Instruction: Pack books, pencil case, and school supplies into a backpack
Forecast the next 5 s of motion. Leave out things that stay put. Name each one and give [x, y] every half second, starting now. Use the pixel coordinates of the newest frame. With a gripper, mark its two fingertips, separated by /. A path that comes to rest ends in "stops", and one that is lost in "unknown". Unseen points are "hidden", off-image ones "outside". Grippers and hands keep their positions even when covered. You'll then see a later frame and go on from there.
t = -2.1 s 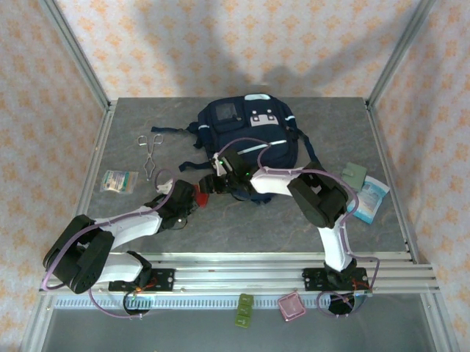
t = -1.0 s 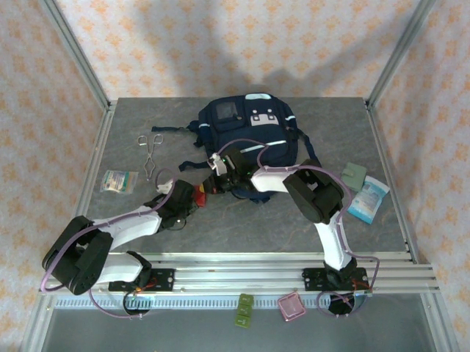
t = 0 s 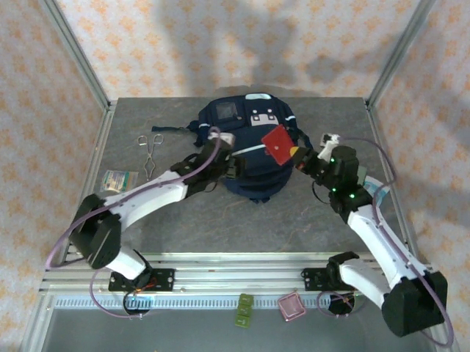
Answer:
red wallet: [279, 144] [297, 147] [297, 151] [288, 155] [264, 156] [253, 150] hidden hidden hidden hidden hidden
pale green wallet: [353, 176] hidden hidden hidden [353, 176] [353, 176] [353, 176] [353, 176] hidden hidden [329, 173]
left gripper: [242, 175]/[242, 159] [261, 172]/[260, 160] [264, 168]/[261, 161] [262, 153]/[259, 150] [262, 146]/[259, 143] [262, 147]/[259, 144] [263, 147]/[260, 144] [264, 147]/[261, 144] stops
right gripper: [292, 154]/[292, 150] [308, 157]/[308, 153] [308, 160]/[308, 156] [300, 163]/[300, 159] [277, 161]/[278, 157] [264, 153]/[266, 148] [264, 158]/[266, 149] [298, 162]/[298, 152] [339, 174]/[335, 163] [331, 171]/[326, 162] [328, 175]/[323, 164]

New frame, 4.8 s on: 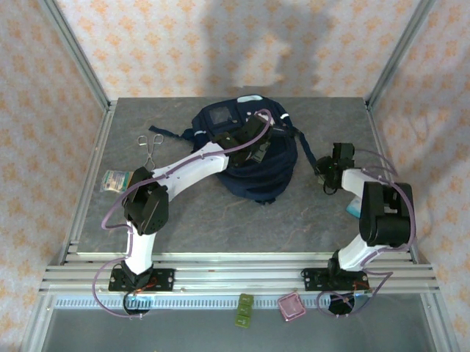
navy backpack: [246, 145] [246, 145] [246, 145] [246, 145] [247, 145] [249, 146] [250, 146] [253, 147] [256, 147] stops
pale green wallet: [328, 173] [330, 174] [330, 174] [330, 163] [317, 155] [295, 150] [273, 145] hidden hidden hidden hidden
left gripper: [265, 150]/[262, 147] [265, 150]/[262, 147] [265, 150]/[262, 147] [265, 150]/[262, 147] [266, 149]/[263, 146] [266, 148]/[264, 145] [267, 147]/[264, 144] [264, 151]/[262, 143] [260, 155]/[259, 143] [256, 159]/[256, 143] [249, 161]/[249, 147]
right gripper: [319, 175]/[316, 164] [340, 175]/[333, 163] [333, 182]/[328, 175] [333, 175]/[330, 170] [321, 168]/[320, 164] [301, 162]/[302, 158] [281, 155]/[283, 151] [279, 163]/[282, 157] [278, 170]/[280, 162] [275, 176]/[277, 167] [268, 180]/[270, 171]

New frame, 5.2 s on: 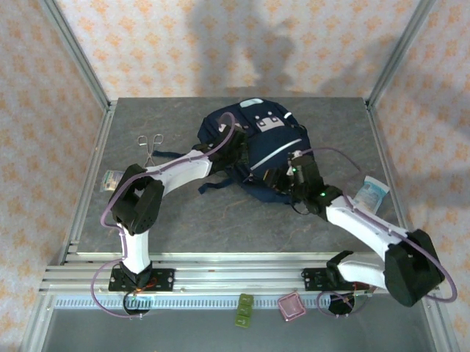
left gripper: [246, 162]/[246, 148] [248, 156]/[246, 147] [248, 156]/[246, 148] [248, 155]/[245, 149] [247, 153]/[244, 148] [243, 150]/[241, 145] [239, 146]/[238, 142] [236, 161]/[235, 155] [233, 176]/[232, 169] [228, 163]/[227, 159] [221, 145]/[220, 141]
right gripper: [265, 181]/[267, 172] [248, 181]/[250, 175] [252, 182]/[254, 176] [256, 183]/[257, 178] [257, 185]/[258, 179] [256, 188]/[255, 180] [254, 192]/[253, 181] [246, 190]/[245, 180] [238, 187]/[237, 179] [257, 186]/[257, 180] [250, 188]/[250, 180]

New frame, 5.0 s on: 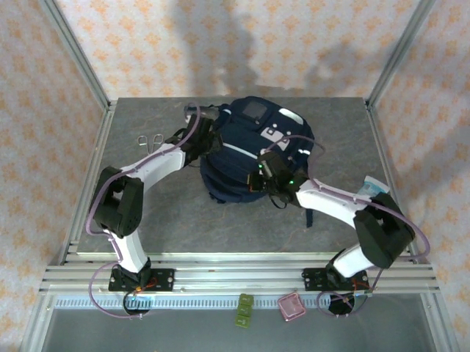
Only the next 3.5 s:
left gripper: [221, 145]/[220, 141] [232, 175]/[231, 164] [237, 169]/[235, 161] [235, 163]/[233, 158] [228, 157]/[226, 146] [212, 151]/[209, 131] [178, 154]/[151, 153] [160, 162]/[125, 175]
right gripper: [250, 188]/[250, 180] [239, 186]/[238, 180] [242, 186]/[241, 179] [254, 179]/[253, 173] [268, 165]/[265, 155] [283, 150]/[278, 132] [336, 161]/[316, 140] [367, 184]/[338, 160]

